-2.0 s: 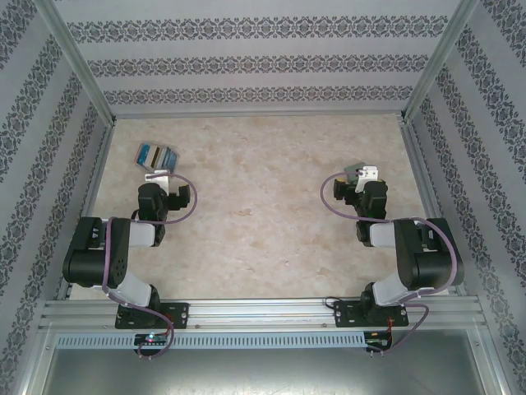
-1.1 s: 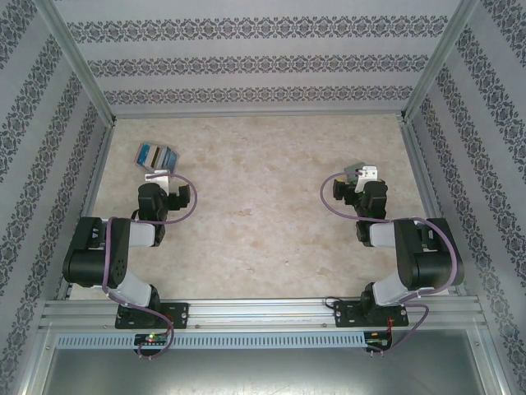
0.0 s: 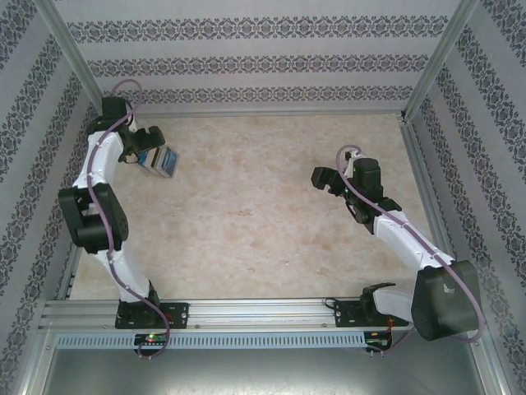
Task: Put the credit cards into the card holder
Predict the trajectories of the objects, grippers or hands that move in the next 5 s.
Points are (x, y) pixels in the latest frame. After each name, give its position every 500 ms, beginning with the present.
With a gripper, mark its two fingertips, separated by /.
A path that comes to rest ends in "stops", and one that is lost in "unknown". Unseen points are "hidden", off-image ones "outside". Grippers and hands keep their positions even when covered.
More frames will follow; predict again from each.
clear plastic tray of cards: (157, 159) (157, 159) (165, 160) (190, 163) (198, 156) (201, 157) (217, 160) (233, 163) (249, 169) (265, 174) (265, 174)
green card holder wallet: (359, 177) (359, 177) (359, 177) (359, 177) (359, 177) (359, 177) (359, 177) (359, 177) (358, 177) (357, 178) (315, 194)
robot's left gripper: (132, 153)/(158, 142) (133, 154)/(155, 143) (147, 160)/(167, 151) (181, 168)/(201, 162) (180, 161)/(200, 154) (180, 144)/(199, 134) (186, 143)/(206, 135) (222, 148)/(242, 143) (251, 153)/(273, 152) (208, 159)/(236, 161) (194, 196)/(222, 199)
robot's right gripper: (318, 172)/(342, 178) (324, 177)/(349, 184) (325, 180)/(351, 187) (337, 179)/(364, 189) (342, 179)/(369, 189) (342, 183)/(369, 193) (342, 184)/(370, 194) (351, 180)/(378, 191) (354, 164)/(380, 171) (348, 174)/(368, 178) (290, 208)/(304, 200)

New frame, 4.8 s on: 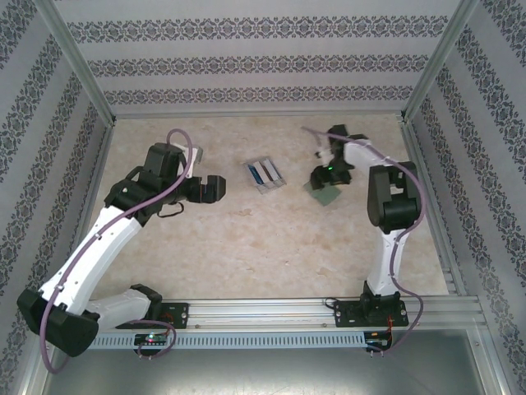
green card holder wallet: (322, 190) (304, 201) (287, 211) (273, 217) (264, 218) (256, 218) (255, 224) (254, 224) (255, 203) (257, 197) (258, 195)
robot's left gripper: (193, 181)/(222, 185) (203, 216)/(228, 217) (225, 218)/(246, 217) (246, 215)/(261, 214) (230, 205)/(249, 204) (229, 200)/(247, 209) (240, 216)/(245, 234) (246, 232)/(247, 233) (250, 208)/(251, 210) (256, 205)/(258, 207) (256, 201)/(257, 202)
robot's right gripper: (317, 187)/(333, 185) (279, 214)/(296, 205) (287, 213)/(301, 218) (284, 213)/(289, 216) (273, 212)/(273, 212) (267, 211)/(267, 211) (266, 220)/(266, 220) (263, 215)/(263, 212) (281, 194)/(291, 192) (262, 194)/(272, 202) (259, 193)/(264, 199)

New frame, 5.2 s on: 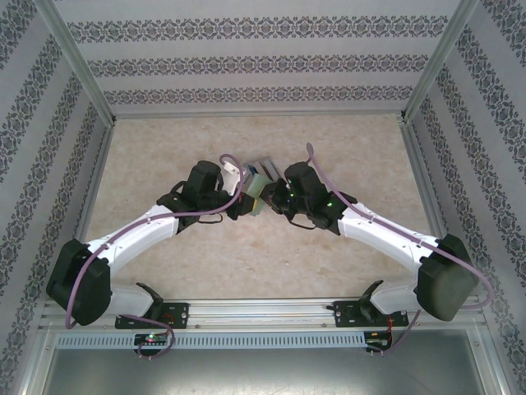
green card holder wallet: (257, 194) (257, 196) (265, 213) (273, 220) (270, 219) (270, 221) (274, 219) (275, 219) (279, 219) stops
robot's left gripper: (255, 201)/(257, 202) (254, 202)/(256, 203) (250, 212)/(257, 213) (245, 225)/(259, 225) (249, 223)/(265, 220) (251, 226)/(262, 223) (250, 227)/(259, 225) (254, 223)/(261, 222) (255, 224)/(260, 223) (262, 222)/(262, 222) (263, 220)/(263, 220)
robot's right gripper: (261, 195)/(264, 197) (266, 198)/(266, 199) (276, 209)/(276, 209) (282, 213)/(282, 213) (275, 209)/(276, 210) (276, 208)/(276, 208) (302, 215)/(303, 216) (307, 221)/(308, 221) (312, 224)/(313, 224) (310, 221)/(319, 224) (284, 212)/(298, 214)

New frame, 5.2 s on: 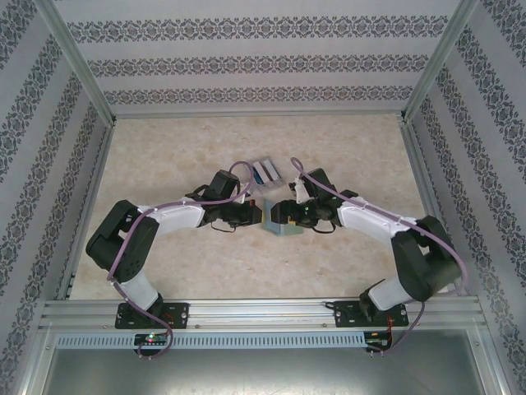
green card holder wallet: (283, 219) (283, 219) (283, 219) (282, 219) (280, 220) (280, 220) (277, 221) (274, 221) (274, 223) stops
robot's right gripper: (272, 218)/(289, 221) (268, 219)/(281, 222) (273, 220)/(282, 221) (276, 220)/(284, 221) (277, 219)/(286, 221) (288, 209)/(302, 208) (267, 223)/(281, 224) (260, 219)/(273, 223) (261, 210)/(272, 217) stops

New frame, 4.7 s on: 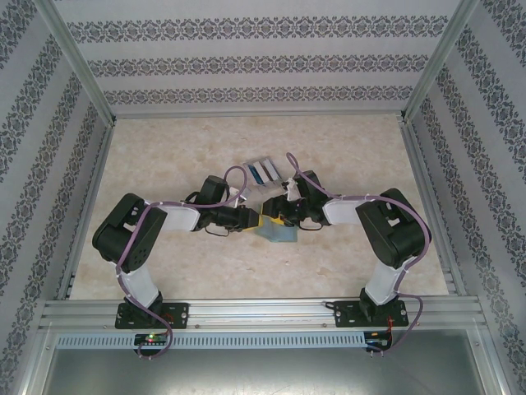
robot's left gripper: (259, 225)/(263, 224) (259, 225)/(260, 225) (259, 225)/(260, 225) (258, 225)/(261, 223) (258, 221)/(262, 220) (256, 223)/(257, 223) (251, 224)/(259, 222) (247, 220)/(256, 218) (233, 216)/(243, 213) (215, 212)/(226, 208) (215, 215)/(226, 211)
robot's right gripper: (261, 213)/(270, 218) (262, 212)/(271, 218) (267, 214)/(273, 218) (266, 216)/(271, 219) (264, 215)/(271, 220) (273, 213)/(284, 218) (278, 211)/(289, 213) (263, 223)/(273, 225) (254, 224)/(265, 224) (248, 226)/(261, 225) (260, 201)/(274, 201)

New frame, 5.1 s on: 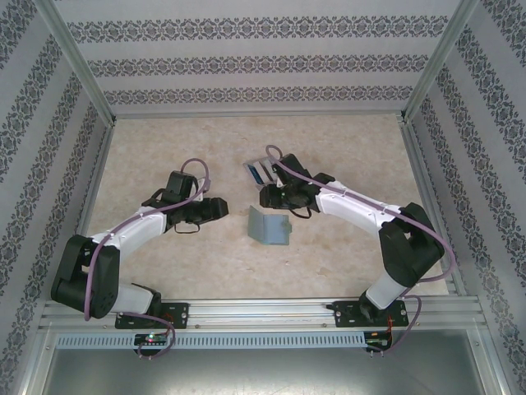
robot's left gripper: (216, 214)/(228, 211) (241, 217)/(257, 216) (236, 228)/(250, 227) (235, 232)/(247, 231) (236, 232)/(247, 231) stops
robot's right gripper: (263, 200)/(275, 201) (271, 196)/(286, 196) (250, 168)/(269, 163) (251, 174)/(267, 167) (262, 165)/(271, 161) (263, 165)/(264, 164) (266, 158)/(267, 157) (262, 152)/(263, 152) (257, 157)/(257, 157) (264, 153)/(265, 153) (262, 159)/(263, 158)

